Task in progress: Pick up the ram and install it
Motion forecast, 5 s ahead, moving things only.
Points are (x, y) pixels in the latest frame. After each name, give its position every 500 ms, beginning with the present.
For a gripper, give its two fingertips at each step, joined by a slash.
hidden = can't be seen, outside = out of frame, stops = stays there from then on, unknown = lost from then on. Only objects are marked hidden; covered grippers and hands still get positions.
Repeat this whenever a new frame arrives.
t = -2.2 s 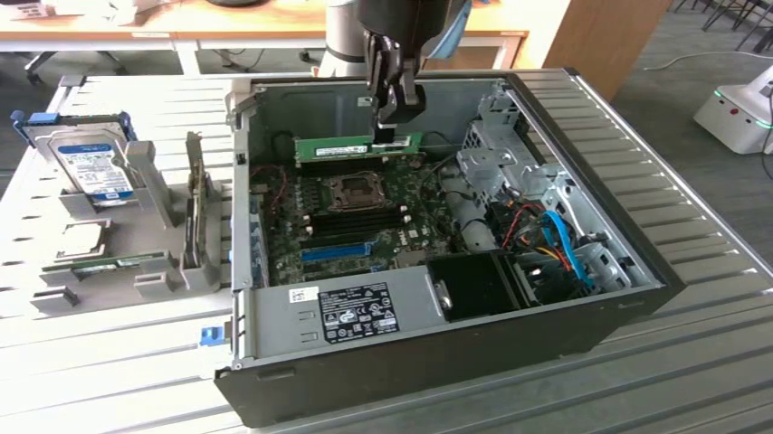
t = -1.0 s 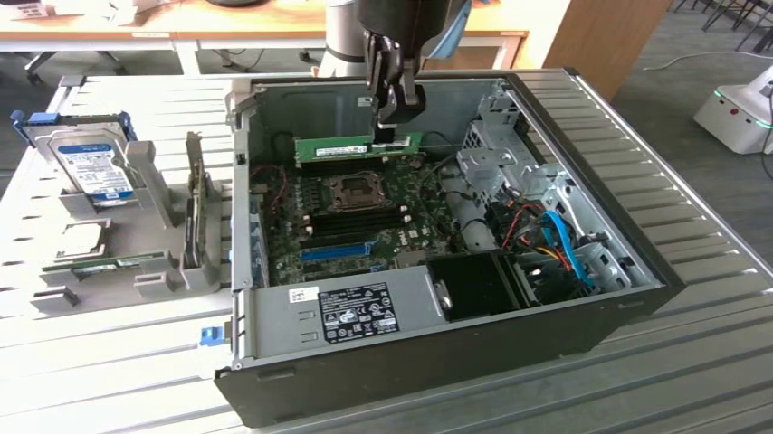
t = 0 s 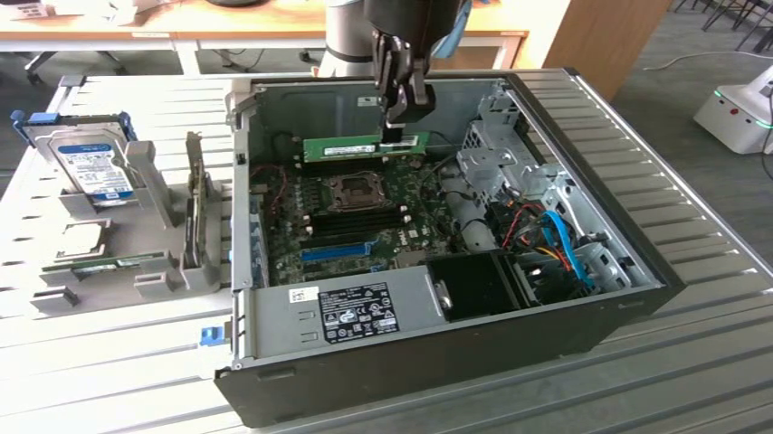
green RAM stick: (366, 147) (366, 147) (365, 145) (364, 141) stops
black robot gripper: (391, 143)/(391, 140) (391, 143)/(391, 140) (390, 141)/(390, 137) (388, 136)/(388, 133) stops

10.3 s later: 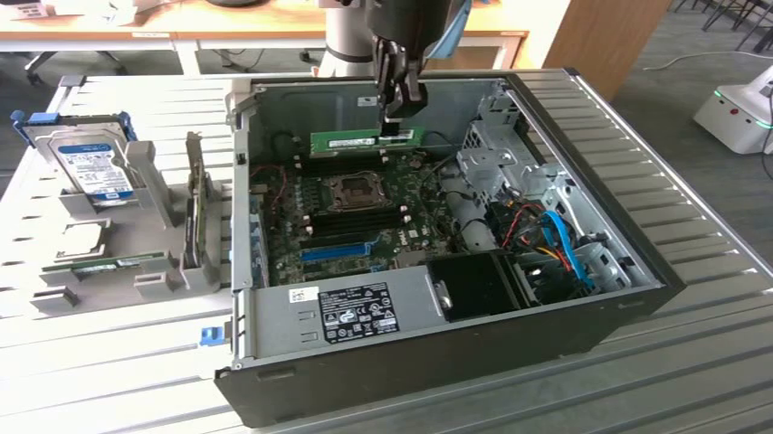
green RAM stick: (366, 141) (366, 143) (366, 145) (366, 146) (366, 147) (366, 147) (366, 148) (366, 150) (365, 154) (365, 158) (365, 162)
black robot gripper: (389, 136)/(389, 133) (389, 138)/(389, 135) (389, 141)/(389, 137) (388, 143)/(388, 140) (388, 145)/(388, 141) (388, 145)/(388, 141) (388, 145)/(388, 142) (388, 148)/(388, 144) (388, 152)/(388, 148) (387, 156)/(387, 152) (387, 160)/(387, 156)

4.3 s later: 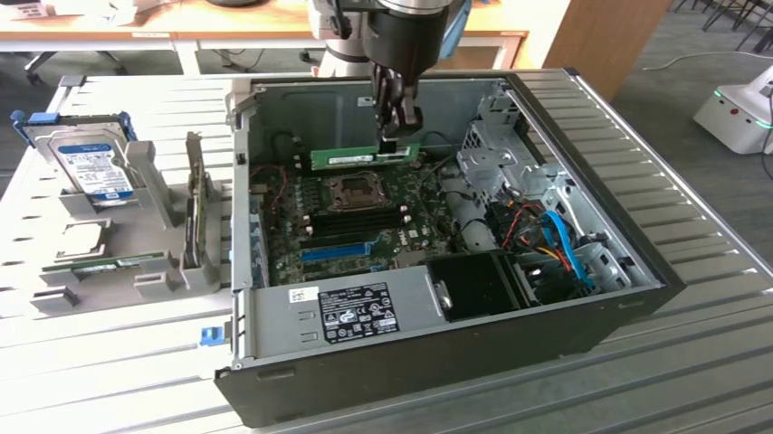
green RAM stick: (365, 157) (365, 160) (365, 164) (364, 167) (363, 171) (363, 174) (362, 178) (362, 182) (362, 185) stops
black robot gripper: (388, 154)/(388, 151) (387, 158)/(387, 154) (386, 162)/(386, 158) (386, 165)/(386, 162) (385, 169)/(385, 166) (384, 173)/(384, 169) (383, 177)/(383, 173) (383, 181)/(383, 177) (383, 184)/(383, 180) stops

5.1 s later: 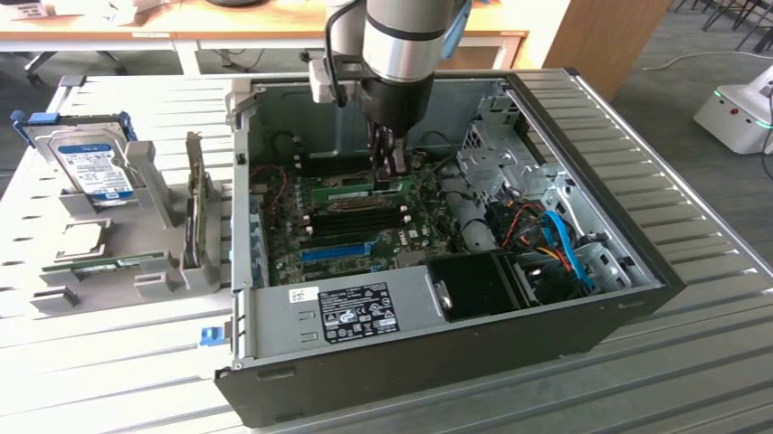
green RAM stick: (361, 192) (360, 195) (360, 199) (360, 201) (360, 203) (360, 206) (359, 208) stops
black robot gripper: (382, 190)/(382, 187) (381, 194)/(381, 191) (380, 197)/(380, 194) (380, 199)/(380, 195) (379, 201)/(379, 197) (379, 203)/(379, 200) (379, 206)/(379, 202) stops

